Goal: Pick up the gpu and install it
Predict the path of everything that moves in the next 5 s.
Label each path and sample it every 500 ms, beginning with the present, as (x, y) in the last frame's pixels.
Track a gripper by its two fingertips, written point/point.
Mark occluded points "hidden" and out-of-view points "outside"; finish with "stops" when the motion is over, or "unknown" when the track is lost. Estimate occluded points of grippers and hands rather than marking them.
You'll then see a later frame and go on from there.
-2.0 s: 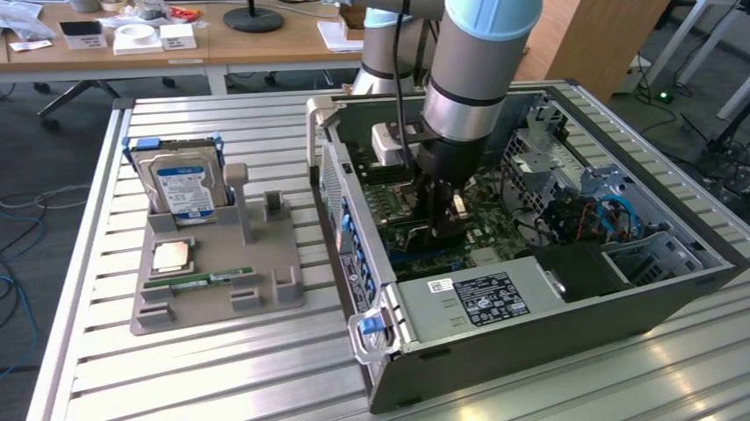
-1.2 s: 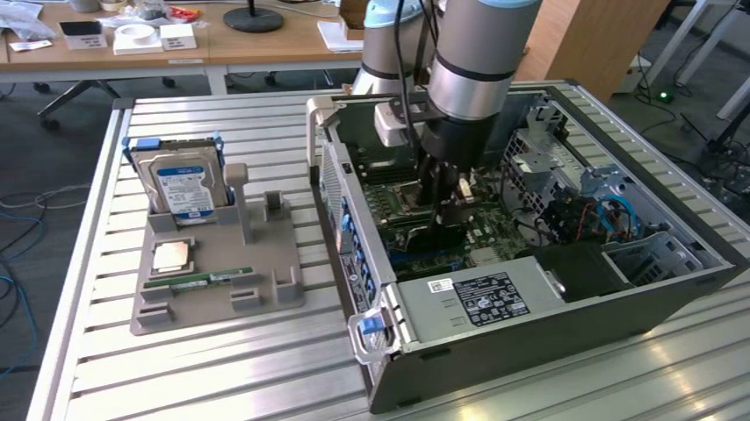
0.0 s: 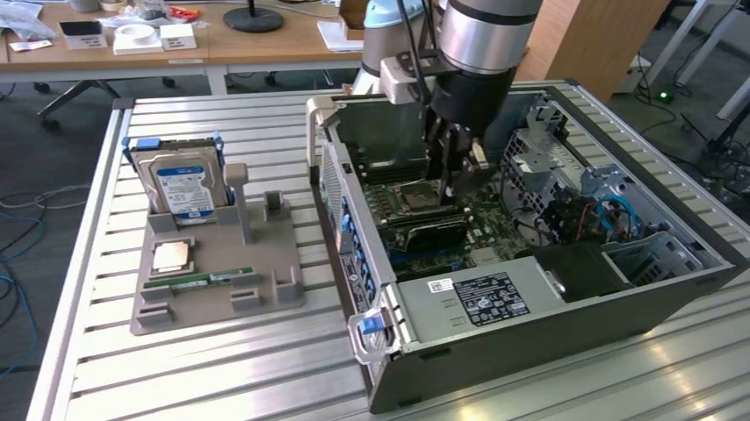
gripper: (432, 178)/(444, 202) (433, 173)/(445, 197) (433, 172)/(445, 196) (433, 172)/(445, 196) (433, 173)/(445, 196) (436, 179)/(442, 191) stops

